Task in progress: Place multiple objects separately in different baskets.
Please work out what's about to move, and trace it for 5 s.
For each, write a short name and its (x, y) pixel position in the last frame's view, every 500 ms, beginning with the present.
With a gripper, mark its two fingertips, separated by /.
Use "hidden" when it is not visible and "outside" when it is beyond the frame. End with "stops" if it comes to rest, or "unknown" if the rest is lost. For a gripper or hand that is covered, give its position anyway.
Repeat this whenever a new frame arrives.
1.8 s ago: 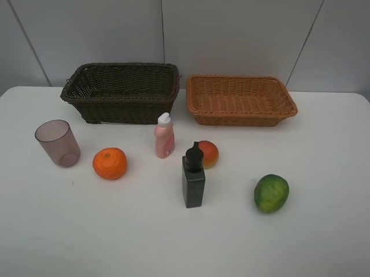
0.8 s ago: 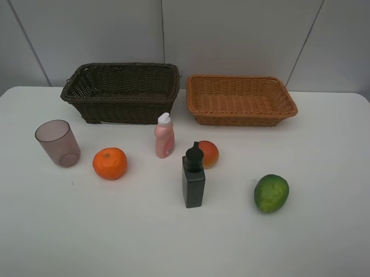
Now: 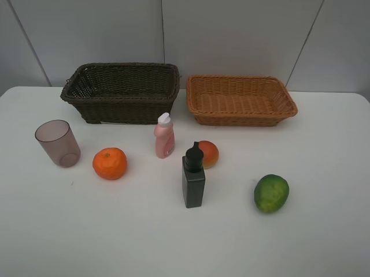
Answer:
green mango: (271, 193) (271, 193) (271, 193) (271, 193) (271, 193) (271, 193) (271, 193) (271, 193) (271, 191) (263, 146) (247, 90)
black robot gripper: outside (327, 135)/(369, 144) (279, 164)/(330, 173) (259, 177)/(307, 189) (247, 186)/(295, 197) (249, 190)/(291, 200) (250, 195)/(288, 203) (251, 199)/(285, 206) (251, 196)/(286, 203) (243, 152)/(278, 153) (228, 95)/(261, 93)

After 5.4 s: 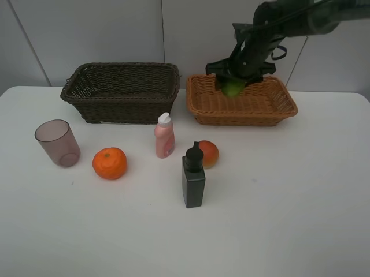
green mango: (232, 85) (227, 98) (225, 99) (223, 99) (223, 99) (223, 99) hidden hidden hidden (223, 99) (223, 99)
black robot gripper: (218, 89)/(245, 87) (214, 101)/(238, 99) (210, 98)/(242, 94) (201, 98)/(242, 91) (180, 112)/(228, 103) (175, 146)/(225, 134) (173, 170)/(222, 159) (170, 171)/(219, 161) (166, 172)/(216, 163) (167, 180)/(216, 170) (175, 180)/(211, 172)

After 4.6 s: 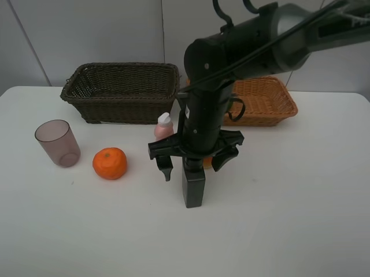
black rectangular bottle: (193, 176) (193, 177) (194, 177) (195, 178) (191, 159) (173, 103) (140, 62) (140, 57) (146, 71) (151, 86) (154, 92)
black robot gripper: (168, 181)/(216, 171) (176, 180)/(210, 172) (182, 179)/(205, 173) (183, 180)/(206, 173) (179, 161)/(203, 153) (161, 104)/(188, 94) (130, 63)/(152, 57) (130, 59)/(146, 55) (136, 74)/(150, 71) (134, 83)/(160, 84) (131, 76)/(172, 75)

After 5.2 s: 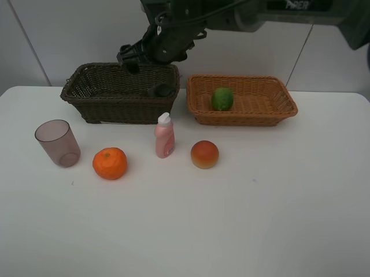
pink bottle with white cap: (164, 136) (164, 136) (164, 136) (164, 136) (164, 136) (164, 136) (165, 138) (165, 139) (166, 140) (161, 118) (148, 87)
black robot gripper: (132, 73)/(174, 70) (142, 86)/(179, 77) (142, 99)/(184, 93) (142, 112)/(188, 108) (141, 123)/(185, 123) (145, 129)/(186, 129) (153, 132)/(179, 132) (159, 134)/(174, 134) (159, 134)/(175, 134) (152, 112)/(169, 108) (139, 80)/(155, 74)

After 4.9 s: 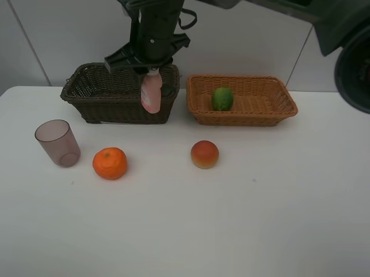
pink bottle with white cap: (151, 89) (140, 81) (128, 74) (127, 81) (117, 89) (107, 94) stops
black robot gripper: (141, 82)/(158, 76) (131, 73)/(146, 69) (120, 64)/(134, 62) (119, 75)/(133, 73) (110, 78)/(141, 81) (114, 72)/(153, 69) (142, 96)/(176, 87) (162, 117)/(196, 109) (178, 133)/(214, 129) (187, 145)/(224, 142) (186, 151)/(222, 149)

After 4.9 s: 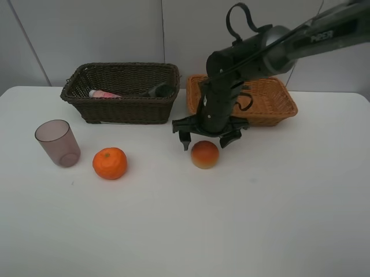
red-orange peach: (205, 154) (205, 154) (206, 154) (208, 155) (216, 141) (243, 110) (257, 88) (258, 74) (251, 88) (245, 96) (245, 100)
black robot gripper: (186, 150)/(222, 148) (188, 157)/(222, 154) (191, 160)/(221, 156) (194, 161)/(221, 156) (201, 147)/(230, 141) (227, 116)/(258, 109) (242, 92)/(273, 87) (244, 77)/(273, 74) (239, 91)/(265, 88) (235, 95)/(266, 92) (239, 87)/(275, 86)

